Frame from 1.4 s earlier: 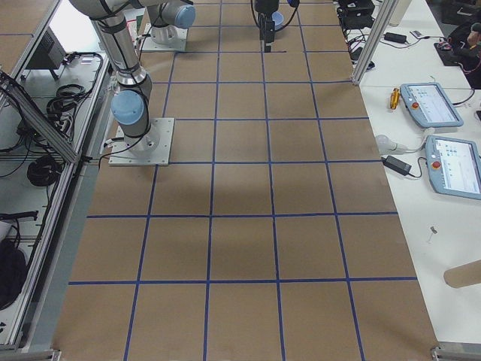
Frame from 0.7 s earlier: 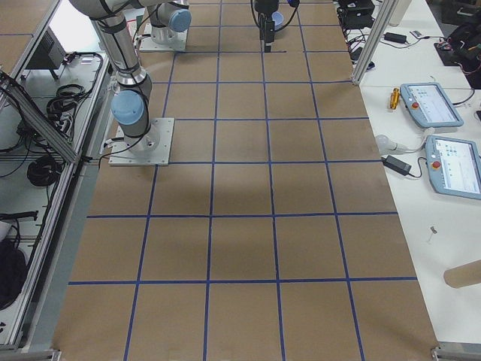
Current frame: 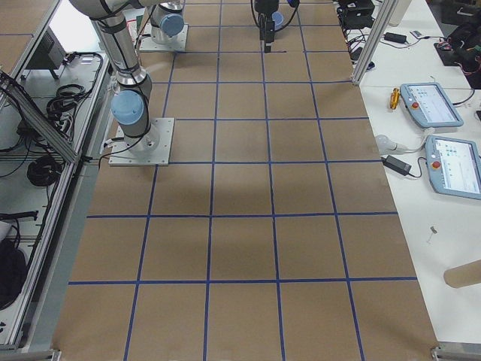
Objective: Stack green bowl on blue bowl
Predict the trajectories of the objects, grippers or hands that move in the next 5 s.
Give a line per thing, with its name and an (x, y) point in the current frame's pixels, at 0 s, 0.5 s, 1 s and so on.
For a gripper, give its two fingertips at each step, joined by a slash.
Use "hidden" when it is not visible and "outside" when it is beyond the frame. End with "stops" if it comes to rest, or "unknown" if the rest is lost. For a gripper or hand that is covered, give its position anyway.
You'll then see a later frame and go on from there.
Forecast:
robot's left gripper: outside outside (259, 4)/(258, 5) (256, 11)/(255, 11) (257, 12)/(254, 13) (264, 4)/(253, 10) outside outside outside stops

